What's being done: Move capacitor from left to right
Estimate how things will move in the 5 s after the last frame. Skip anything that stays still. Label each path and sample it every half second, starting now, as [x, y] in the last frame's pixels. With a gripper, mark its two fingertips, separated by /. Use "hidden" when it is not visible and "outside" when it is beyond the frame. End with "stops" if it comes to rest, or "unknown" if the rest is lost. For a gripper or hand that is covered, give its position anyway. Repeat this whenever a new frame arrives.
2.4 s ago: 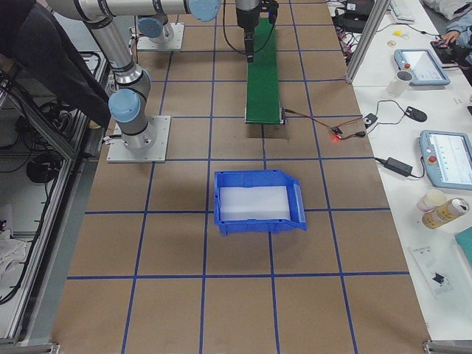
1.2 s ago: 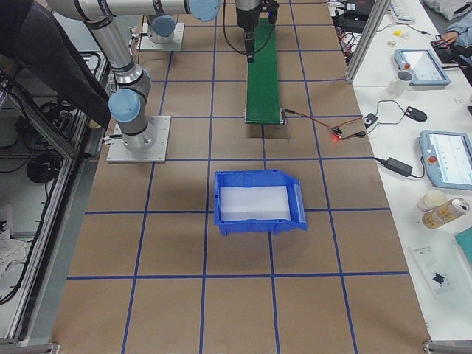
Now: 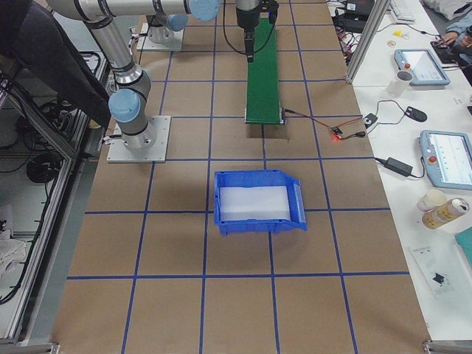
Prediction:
robot's left gripper: outside outside/[241, 6] [240, 3]/[241, 6] outside outside [265, 1]/[265, 4] [265, 14]/[266, 17] [265, 21]/[266, 24] [265, 23]/[265, 26] [265, 7]/[266, 14] outside/[258, 1]

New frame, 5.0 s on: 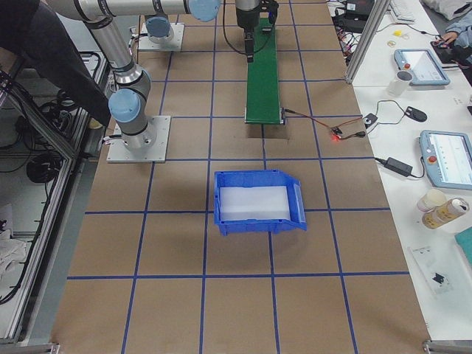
robot's right gripper: [251, 48]/[251, 63] [251, 48]/[251, 63] [251, 48]/[251, 63] [251, 48]/[251, 63] [252, 50]/[252, 65] [259, 69]/[259, 84] [274, 82]/[274, 96] [271, 89]/[272, 104] [268, 85]/[268, 102] stops

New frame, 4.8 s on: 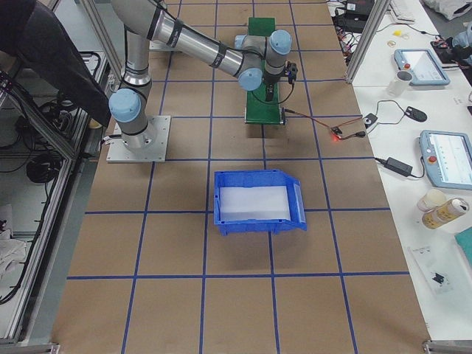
small dark capacitor: hidden [268, 91] [269, 95] [269, 102] [276, 113] [283, 125] [286, 139] [279, 162] [272, 184] [267, 199] [267, 199]
robot's right gripper: [268, 85]/[267, 101] [269, 86]/[269, 102] [271, 88]/[271, 104] [270, 95]/[270, 109] [270, 105]/[270, 111] [281, 111]/[282, 117] [289, 142]/[291, 148] [274, 180]/[277, 188] [264, 195]/[266, 203] [258, 162]/[264, 182] [255, 87]/[260, 105]

